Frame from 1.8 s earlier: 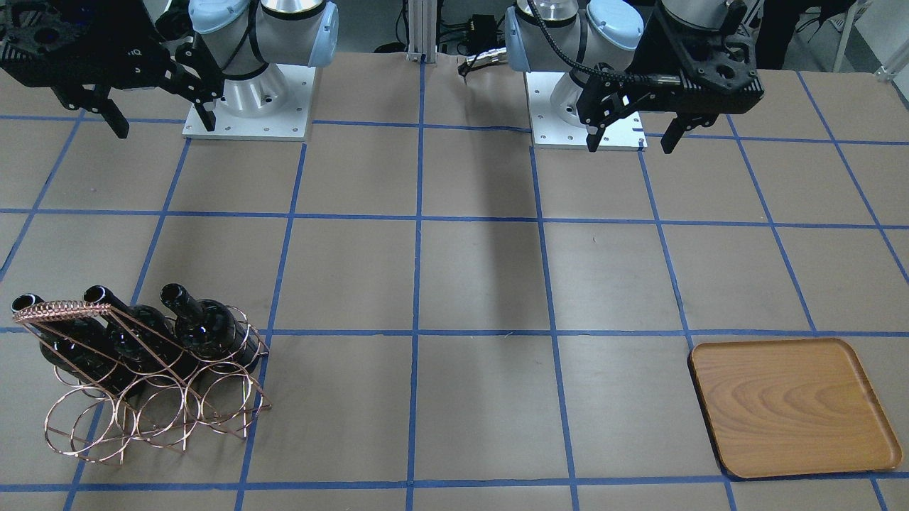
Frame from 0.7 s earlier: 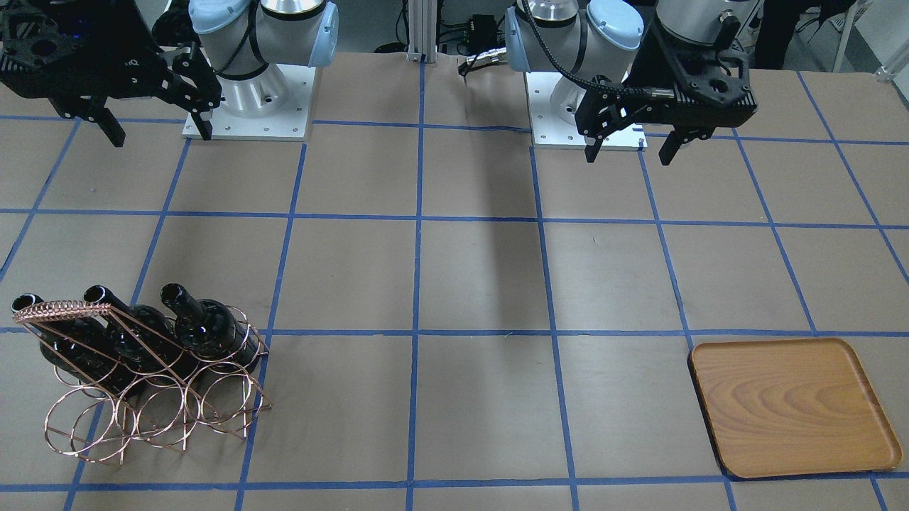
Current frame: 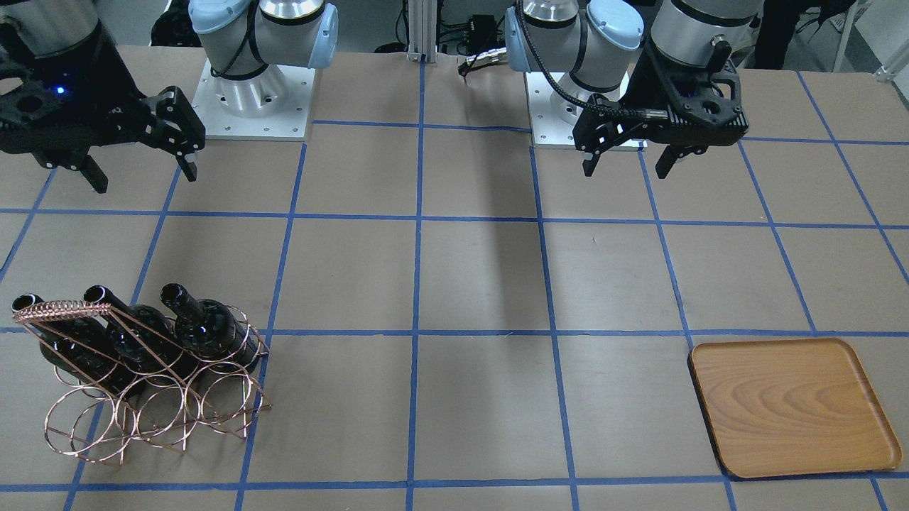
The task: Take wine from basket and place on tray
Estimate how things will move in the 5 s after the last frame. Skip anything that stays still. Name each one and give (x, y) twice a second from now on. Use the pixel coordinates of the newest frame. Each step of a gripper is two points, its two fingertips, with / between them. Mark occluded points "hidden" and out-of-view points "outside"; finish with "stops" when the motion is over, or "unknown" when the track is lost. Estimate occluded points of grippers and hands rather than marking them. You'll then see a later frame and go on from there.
dark wine bottle: (139, 335) (139, 335) (139, 335) (139, 335) (139, 335) (139, 335) (139, 335) (139, 335) (139, 335) (139, 335) (140, 283)
robot's left gripper: (656, 175)/(589, 173) (656, 174)/(589, 173) (653, 185)/(588, 184) (653, 197)/(588, 197) (653, 202)/(588, 202) (651, 206)/(587, 206) (653, 212)/(588, 212) stops
robot's right gripper: (192, 178)/(109, 188) (160, 225)/(78, 241) (144, 254)/(70, 270) (138, 275)/(67, 291) (148, 286)/(87, 300) (135, 300)/(105, 307) (134, 309)/(97, 317) (135, 311)/(94, 319) (129, 312)/(103, 318) (124, 311)/(98, 317) (102, 261)/(72, 268)

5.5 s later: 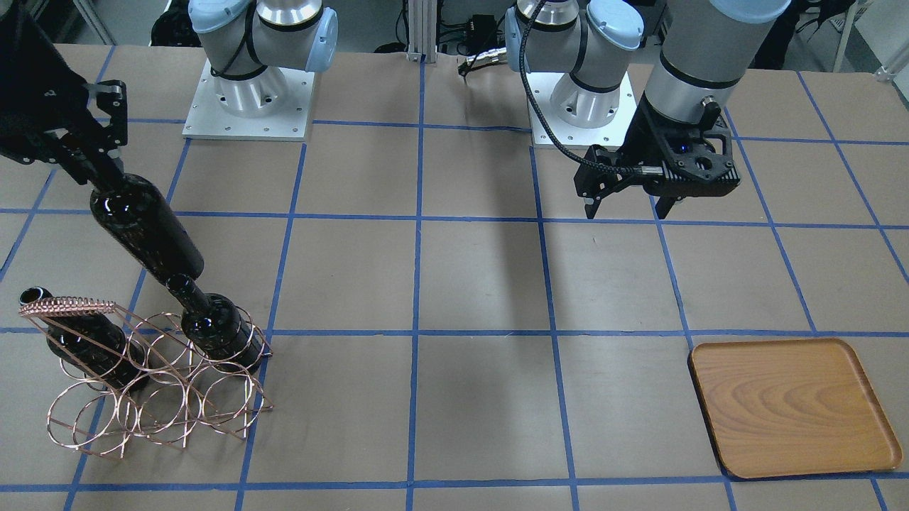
dark wine bottle: (142, 223) (248, 213) (343, 223) (436, 235) (454, 229) (461, 219) stops
robot's left gripper: (656, 214)/(592, 215) (658, 216)/(594, 217) (663, 217)/(599, 218) (668, 218)/(605, 220) (668, 219)/(605, 222) (666, 219)/(604, 222) (665, 219)/(603, 221) (666, 214)/(603, 217) (666, 196)/(603, 199) (653, 183)/(590, 186) (567, 170)/(507, 172)
robot's right gripper: (121, 174)/(89, 181) (237, 159)/(208, 164) (374, 184)/(348, 189) (452, 198)/(430, 203) (468, 188)/(448, 192) (475, 182)/(455, 186) (476, 190)/(456, 194) (497, 191)/(453, 201) (501, 189)/(445, 202) (438, 209)/(374, 221) (287, 253)/(211, 260)

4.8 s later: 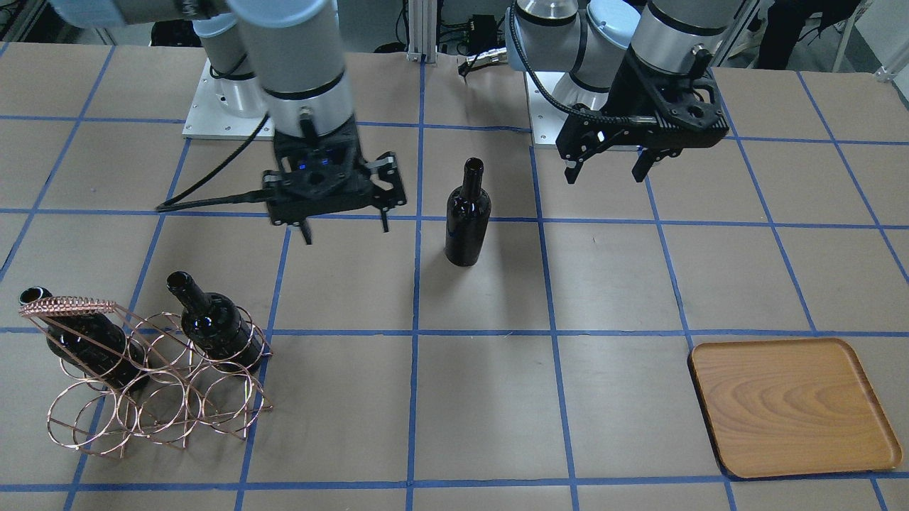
dark wine bottle: (467, 220) (467, 220) (467, 220) (467, 220) (466, 220) (463, 219) (538, 239) (623, 261) (714, 297) (809, 340) (807, 349)
robot's left gripper: (602, 174)/(541, 176) (527, 166)/(470, 169) (498, 166)/(443, 170) (502, 175)/(447, 179) (499, 180)/(453, 186) (481, 185)/(462, 187) (492, 182)/(471, 184) (625, 203)/(602, 204) (814, 244)/(793, 245) (880, 303)/(858, 304) (869, 318)/(849, 320)
robot's right gripper: (339, 243)/(267, 253) (232, 253)/(154, 254) (228, 247)/(151, 247) (236, 226)/(162, 227) (235, 223)/(161, 224) (236, 222)/(162, 222) (236, 223)/(161, 223) (236, 218)/(162, 219) stops

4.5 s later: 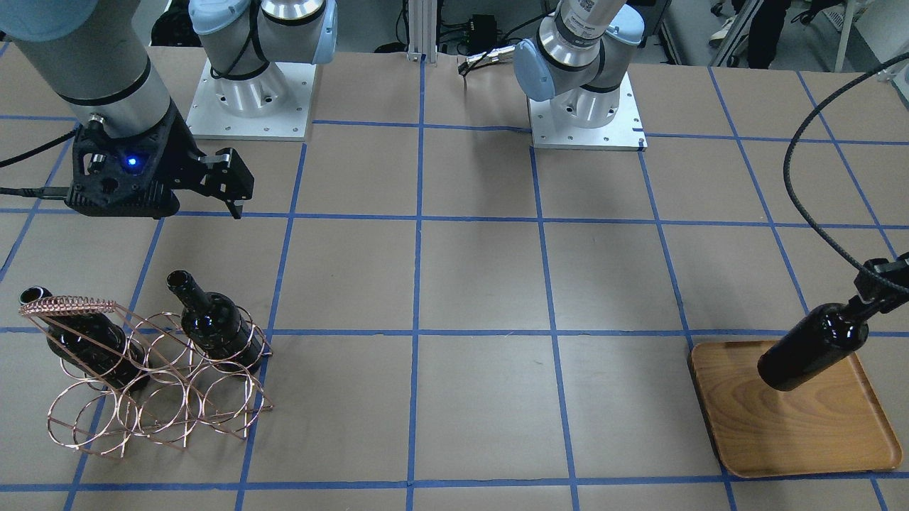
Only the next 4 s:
robot's left gripper: (880, 305)/(858, 306) (868, 318)/(848, 320) (857, 316)/(834, 318) (888, 271)/(829, 276) (786, 219)/(723, 226) (637, 183)/(571, 186) (625, 162)/(557, 164) (633, 162)/(564, 165) (632, 160)/(564, 163)
robot's right gripper: (238, 215)/(165, 215) (237, 215)/(164, 215) (238, 214)/(165, 214) (238, 214)/(165, 214) (241, 208)/(168, 208) (242, 183)/(166, 185) stops

